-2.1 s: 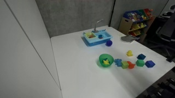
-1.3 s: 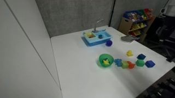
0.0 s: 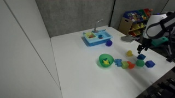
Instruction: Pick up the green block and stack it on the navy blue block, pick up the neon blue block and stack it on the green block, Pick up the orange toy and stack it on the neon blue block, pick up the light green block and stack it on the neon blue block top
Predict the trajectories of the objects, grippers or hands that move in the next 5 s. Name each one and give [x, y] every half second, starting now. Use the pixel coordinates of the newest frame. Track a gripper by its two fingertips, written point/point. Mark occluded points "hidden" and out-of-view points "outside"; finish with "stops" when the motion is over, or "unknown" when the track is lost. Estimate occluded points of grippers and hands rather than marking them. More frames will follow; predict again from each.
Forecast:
green block: [140, 63] [140, 63] [140, 63] [140, 63] [140, 63] [140, 63] [140, 60] [141, 52] [142, 49] [143, 50] [144, 53]
gripper: [146, 51]/[139, 54] [145, 53]/[138, 55] [146, 55]/[139, 58] [144, 58]/[138, 60] [145, 60]/[138, 62] [143, 62]/[138, 64] [142, 59]/[138, 60] [144, 51]/[139, 52] [145, 47]/[141, 48] [146, 50]/[142, 51] [147, 53]/[142, 54]

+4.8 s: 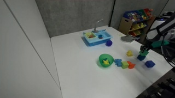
bright blue block: [150, 64] [150, 64] [150, 64] [150, 64] [150, 64] [150, 63] [149, 62] [148, 60] [148, 56] [148, 50] [148, 47]
gripper: [146, 52]/[142, 53] [147, 53]/[142, 54] [148, 51]/[141, 53] [153, 54]/[145, 56] [154, 59]/[146, 61] [154, 61]/[147, 63] [153, 63]/[147, 65] [150, 61]/[146, 62] [150, 55]/[146, 57] [151, 49]/[147, 50] [150, 45]/[146, 46]

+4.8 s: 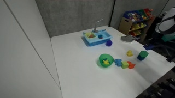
bright blue block: [148, 47] [148, 48] [148, 50] [147, 50] [146, 50] [146, 50] [147, 50] [147, 51] [147, 51] hidden hidden
gripper: [151, 46]/[146, 47] [150, 46]/[146, 47] [150, 49]/[146, 51] [149, 49]/[145, 50] [148, 49]/[144, 50] [149, 49]/[145, 51] [150, 49]/[144, 51] [148, 46]/[142, 49] [146, 53]/[140, 56] [143, 58]/[137, 62] [139, 59]/[133, 61]

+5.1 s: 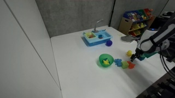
gripper: [137, 59]/[132, 61] [134, 60]/[129, 63] [133, 60]/[127, 64] [134, 61]/[128, 65] [134, 64]/[130, 66] [133, 64]/[132, 65] [135, 62]/[135, 63] [135, 58]/[135, 58] [135, 59]/[131, 61] [136, 60]/[131, 64] [135, 62]/[129, 66]

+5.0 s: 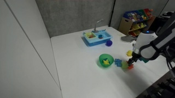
orange toy: [130, 65] [130, 65] [130, 65] [130, 64] [131, 59] [134, 52] [140, 47] [147, 42] [149, 43] [150, 45] [151, 46]
gripper: [135, 62]/[129, 66] [135, 64]/[130, 68] [133, 64]/[128, 68] [131, 65]/[128, 68] [131, 62]/[130, 63] [134, 53]/[133, 54] [140, 45]/[139, 46] [146, 43]/[145, 44] [150, 45]/[149, 46] [151, 48]/[149, 48] [151, 48]/[150, 49]

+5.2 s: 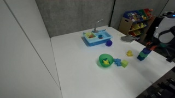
orange toy: [151, 46] [152, 47] [147, 46] [139, 47] [134, 48] [134, 48] [134, 48] [134, 48] [134, 48] hidden hidden
gripper: [151, 48]/[150, 49] [152, 48]/[149, 49] [154, 46]/[147, 49] [154, 46]/[146, 49] [152, 46]/[145, 49] [152, 47]/[145, 51] [147, 51]/[141, 55] [138, 57]/[134, 61] [133, 59]/[130, 64] [131, 60]/[127, 64] [129, 60]/[125, 65]

